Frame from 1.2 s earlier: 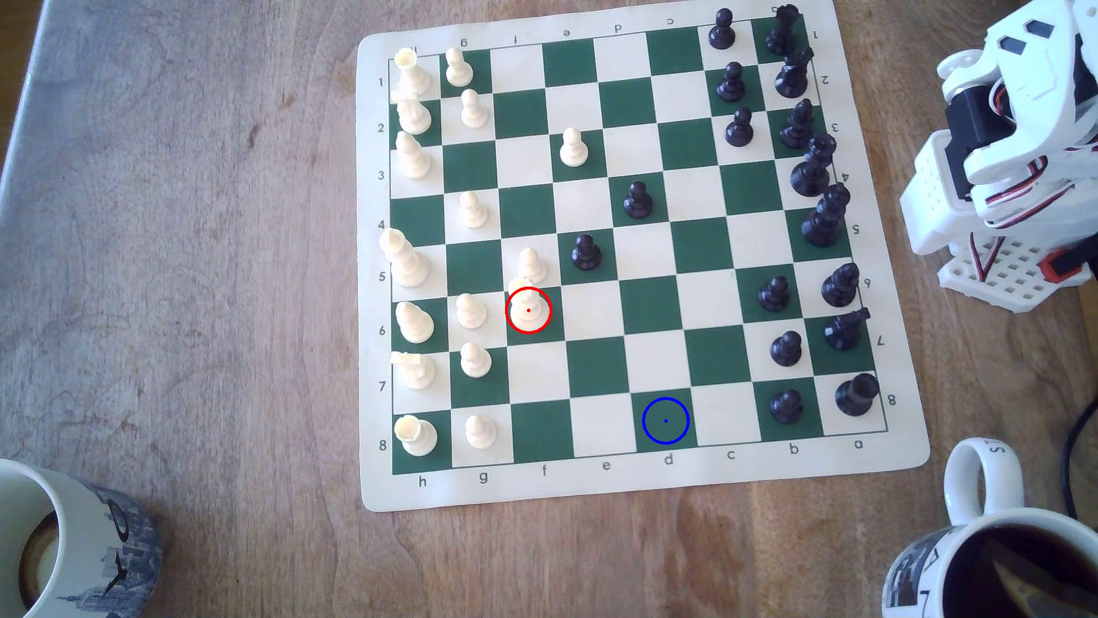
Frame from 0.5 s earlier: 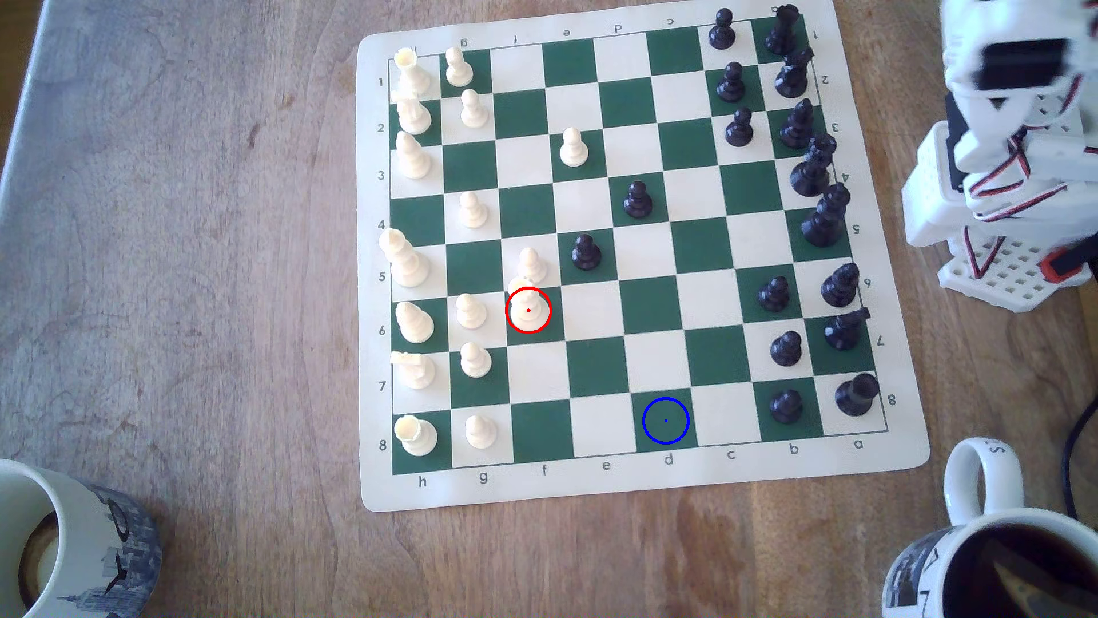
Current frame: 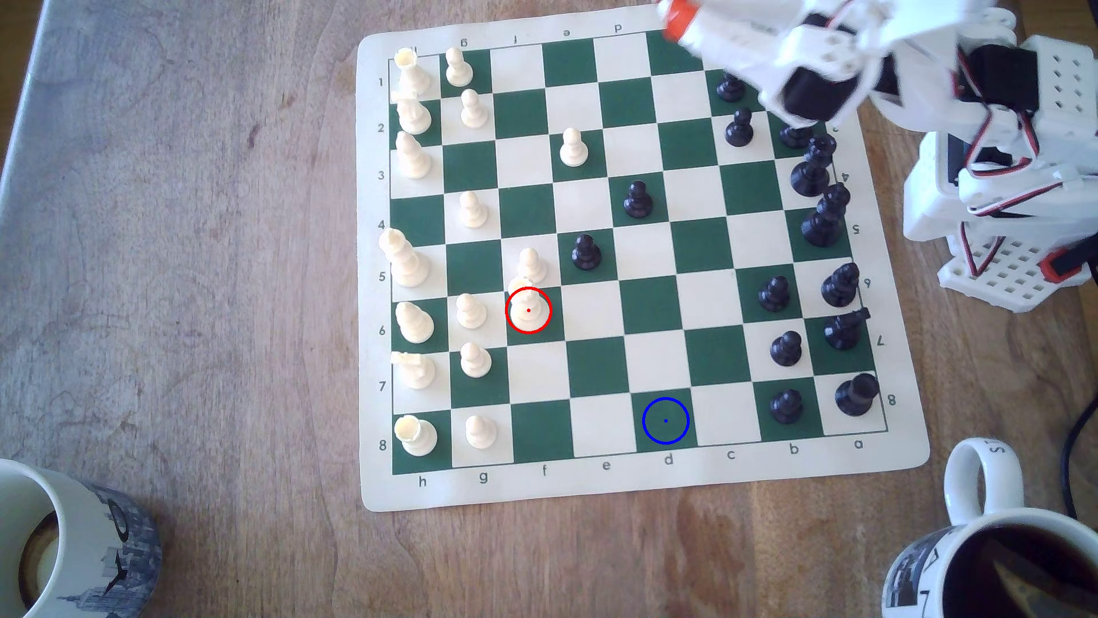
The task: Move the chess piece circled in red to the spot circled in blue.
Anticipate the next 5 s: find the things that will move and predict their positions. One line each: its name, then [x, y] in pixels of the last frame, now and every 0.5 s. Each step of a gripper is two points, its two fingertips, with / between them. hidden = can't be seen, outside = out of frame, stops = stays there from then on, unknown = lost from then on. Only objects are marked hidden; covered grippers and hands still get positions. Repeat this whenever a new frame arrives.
white chess piece: [527, 304] [527, 304] [527, 304] [527, 304] [527, 304] [527, 304] [527, 304] [527, 309] [566, 339] [615, 374] [664, 409]
gripper: [663, 2]/[663, 2] [601, 120]/[601, 120] [532, 206]/[540, 208] [510, 277]/[529, 280] [505, 302]/[531, 305] [500, 290]/[525, 294] [503, 297]/[526, 300] [506, 308]/[516, 309] [516, 313]/[526, 313] [638, 387]/[647, 384] [650, 420]/[659, 416]

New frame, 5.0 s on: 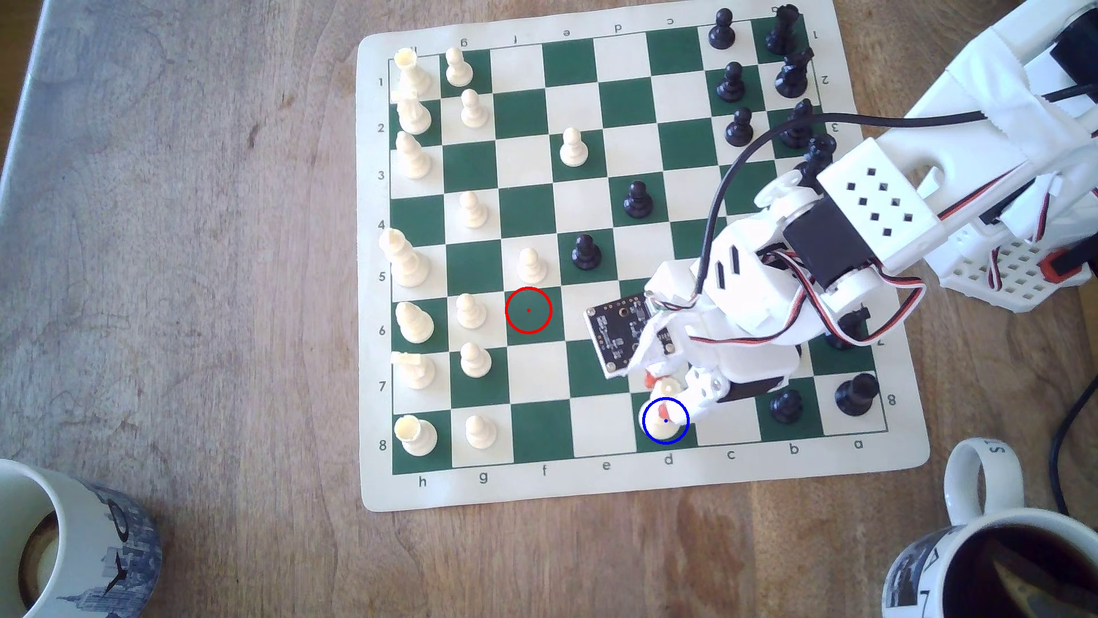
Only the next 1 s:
gripper: [650, 420]/[659, 416] [647, 424]/[666, 417] [586, 328]/[615, 334]

